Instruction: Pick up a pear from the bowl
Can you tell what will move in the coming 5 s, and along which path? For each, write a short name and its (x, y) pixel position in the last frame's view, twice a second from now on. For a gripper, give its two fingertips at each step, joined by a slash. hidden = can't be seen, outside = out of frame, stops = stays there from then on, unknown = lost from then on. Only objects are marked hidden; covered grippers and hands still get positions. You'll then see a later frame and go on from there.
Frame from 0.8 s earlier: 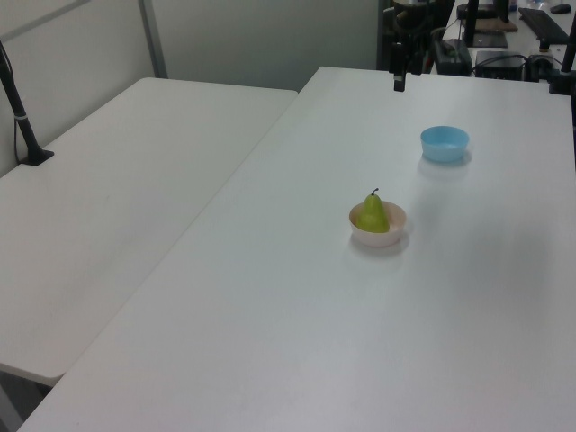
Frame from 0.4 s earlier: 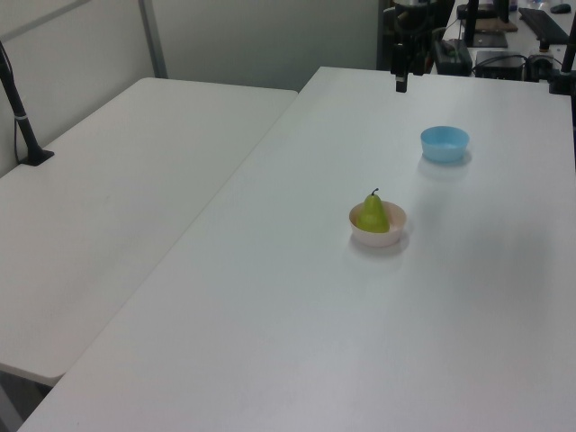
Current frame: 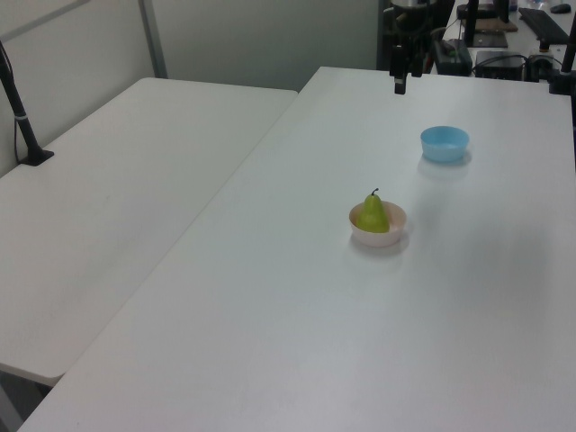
green pear: (373, 217) (373, 217) (373, 217) (373, 217) (373, 217) (372, 204) (384, 158) (389, 138) (383, 158) (376, 174) (374, 175)
gripper: (416, 79)/(401, 95) (396, 106)/(386, 126) (388, 148)/(382, 171) (377, 194)/(373, 219) (373, 208)/(370, 228) (372, 198)/(369, 217) (386, 142)/(380, 158) (399, 120)/(390, 134) (386, 157)/(378, 172) (382, 153)/(372, 171) (403, 100)/(390, 117)

